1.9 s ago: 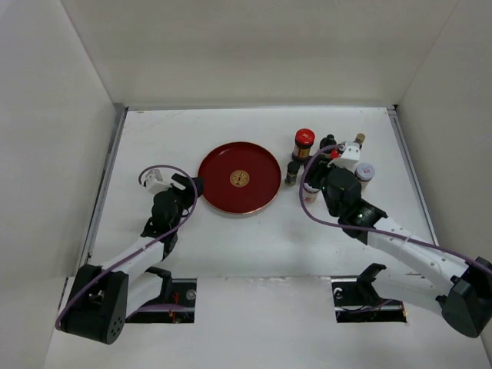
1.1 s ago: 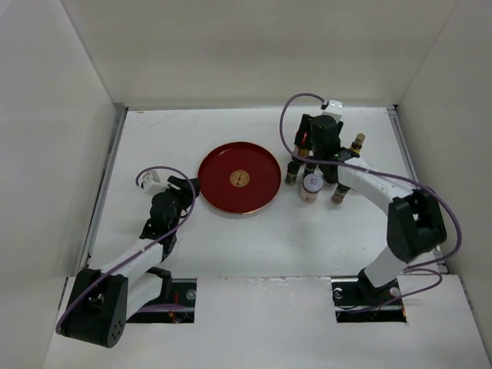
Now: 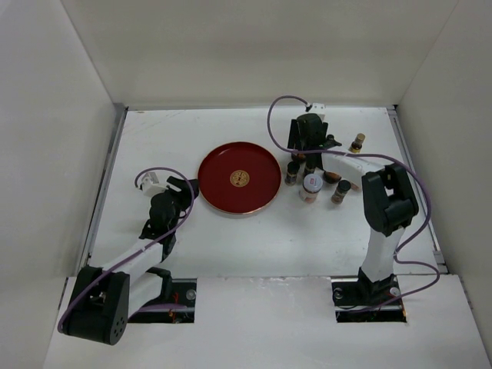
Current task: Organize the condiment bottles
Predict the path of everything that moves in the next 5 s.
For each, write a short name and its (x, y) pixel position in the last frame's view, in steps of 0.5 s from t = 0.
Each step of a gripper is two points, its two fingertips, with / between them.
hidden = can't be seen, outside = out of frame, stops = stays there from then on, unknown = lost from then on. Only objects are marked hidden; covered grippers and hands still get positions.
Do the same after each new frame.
red-lidded sauce jar: (303, 145) (281, 136) (251, 140) (220, 148) stops
small black-capped spice bottle: (292, 173) (292, 173) (292, 173) (292, 173) hidden hidden (292, 173) hidden (248, 147) (235, 151) (234, 151)
robot's right gripper: (294, 139)/(313, 141) (279, 128)/(299, 128) (215, 141)/(234, 137) (208, 146)/(229, 141) (228, 131)/(242, 129) (283, 155)/(303, 155) (286, 164)/(303, 164) (285, 158)/(298, 158) (245, 139)/(257, 137) (231, 143)/(243, 141) (232, 148)/(250, 146)

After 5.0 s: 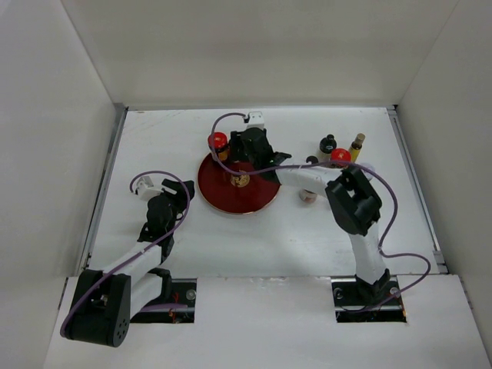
small black-capped spice bottle: (310, 167) hidden (310, 167) (310, 167) (279, 155) (253, 147) (250, 150) stops
robot's right gripper: (234, 147)/(252, 145) (291, 145)/(301, 146) (306, 153)/(324, 156) (308, 155)/(320, 157) (269, 127)/(281, 128) (251, 135)/(262, 135) (244, 138)/(261, 138) (273, 139)/(279, 140) (302, 176)/(325, 179) (307, 180)/(324, 183) (279, 172)/(298, 171)

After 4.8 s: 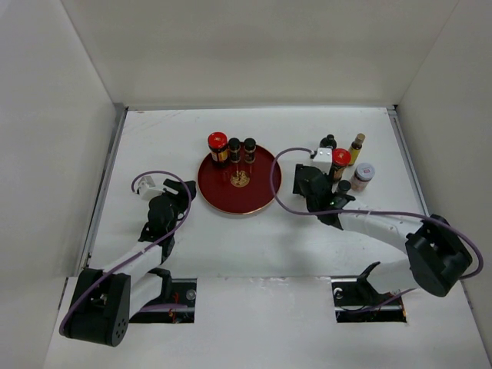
small black-capped spice bottle: (341, 192) (341, 192) (341, 192) (341, 192) hidden hidden hidden hidden hidden (221, 192) hidden
robot's right gripper: (300, 178)/(319, 179) (224, 167)/(242, 162) (203, 171)/(220, 165) (200, 166)/(221, 159) (291, 149)/(299, 150) (340, 170)/(362, 180) (337, 180)/(351, 186) (331, 175)/(343, 180) (240, 173)/(252, 171) (211, 190)/(223, 186) (206, 192)/(225, 184)

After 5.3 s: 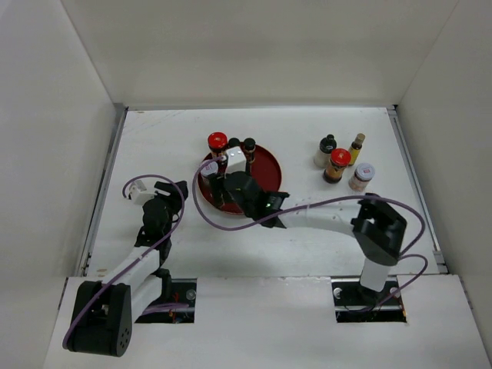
red-lidded sauce jar: (337, 166) (337, 166) (337, 166) (332, 167) (298, 170) (238, 166) (233, 171) stops
white bottle with black cap: (326, 151) hidden (326, 151) (326, 151) hidden (326, 151) (326, 151) hidden (326, 151) (326, 152) (311, 154)
robot's right gripper: (214, 185)/(235, 176) (319, 148)/(339, 153) (330, 150)/(355, 158) (332, 154)/(351, 160) (297, 161)/(318, 162) (227, 161)/(246, 156) (219, 162)/(242, 156) (288, 123)/(303, 124) (319, 138)/(341, 142) (322, 138)/(338, 142) (317, 138)/(333, 142)

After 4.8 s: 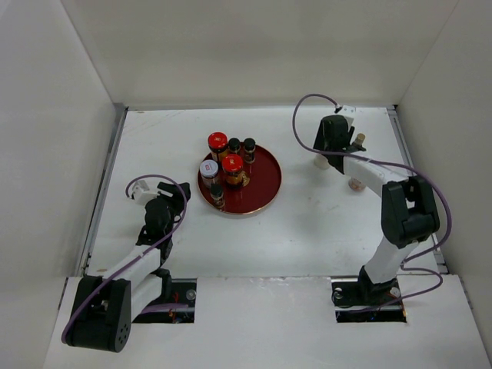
white bottle with black cap: (326, 152) (286, 157) (260, 160) stops
slim yellow-labeled bottle: (354, 150) (354, 150) (354, 150) (354, 150) (354, 150) (353, 150) (332, 149) (277, 174) (247, 189) (241, 193) (241, 193)
robot's right gripper: (322, 140)/(338, 144) (283, 143)/(300, 144) (253, 147)/(269, 146) (271, 140)/(288, 140) (355, 123)/(375, 132) (354, 133)/(367, 138) (339, 135)/(348, 138) (270, 162)/(280, 160) (237, 181)/(246, 178) (227, 185)/(250, 176) (329, 142)/(352, 151)

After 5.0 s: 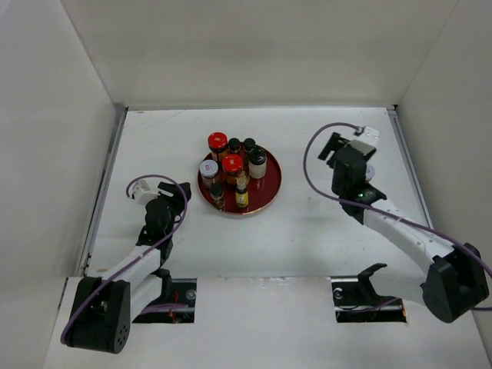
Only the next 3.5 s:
white-lidded jar: (361, 177) hidden hidden hidden (263, 178) (261, 185) stops
robot's right gripper: (329, 142)/(352, 151) (365, 161)/(386, 175) (358, 165)/(374, 174) (307, 159)/(325, 163) (256, 172)/(274, 171) (250, 175)/(273, 173) (272, 158)/(298, 162) (284, 169)/(310, 174)

